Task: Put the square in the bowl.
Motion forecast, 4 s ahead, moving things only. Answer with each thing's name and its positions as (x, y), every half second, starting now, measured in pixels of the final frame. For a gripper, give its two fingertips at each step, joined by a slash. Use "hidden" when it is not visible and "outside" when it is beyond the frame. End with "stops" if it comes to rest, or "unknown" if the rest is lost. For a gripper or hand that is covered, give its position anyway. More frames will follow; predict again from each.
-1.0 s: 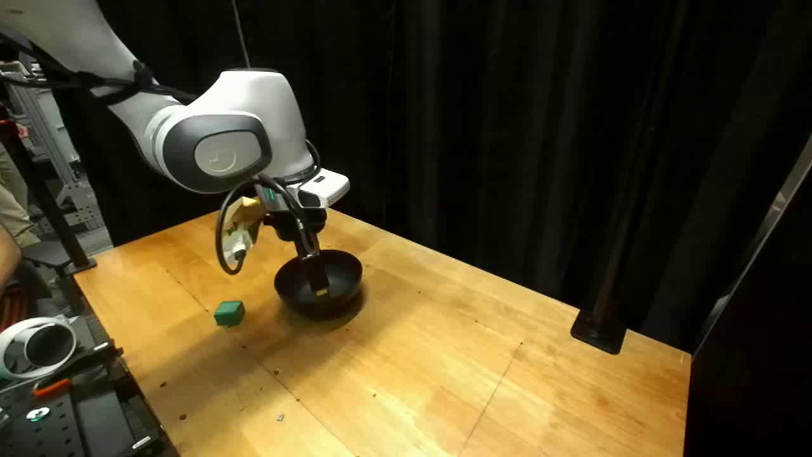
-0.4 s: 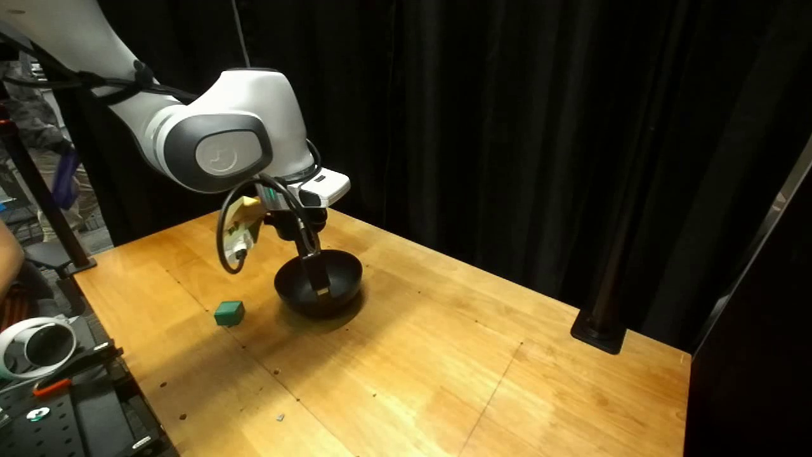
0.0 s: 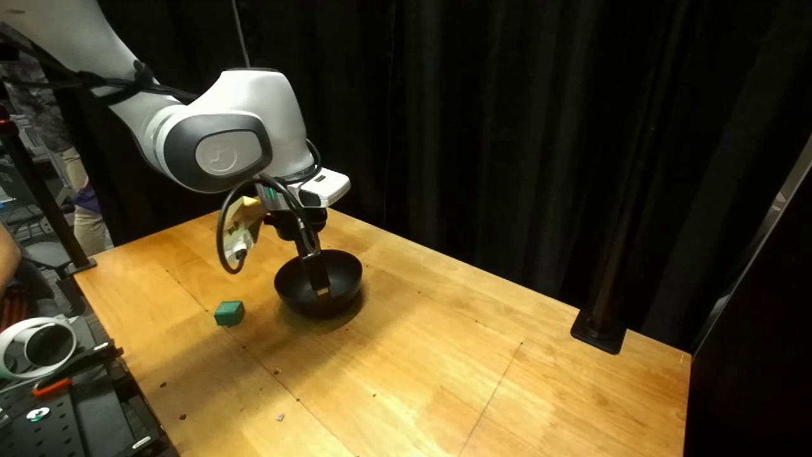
green block: (230, 314) (230, 314) (230, 314) (230, 314) (230, 314) (231, 314) (253, 315) (299, 301) (316, 263)
gripper: (327, 302)/(317, 275) (304, 295)/(297, 267) (245, 298)/(243, 269) (218, 310)/(218, 279) (225, 315)/(222, 285) (230, 331)/(228, 310) (254, 328)/(253, 314) (307, 319)/(303, 305) (315, 272)/(311, 262)

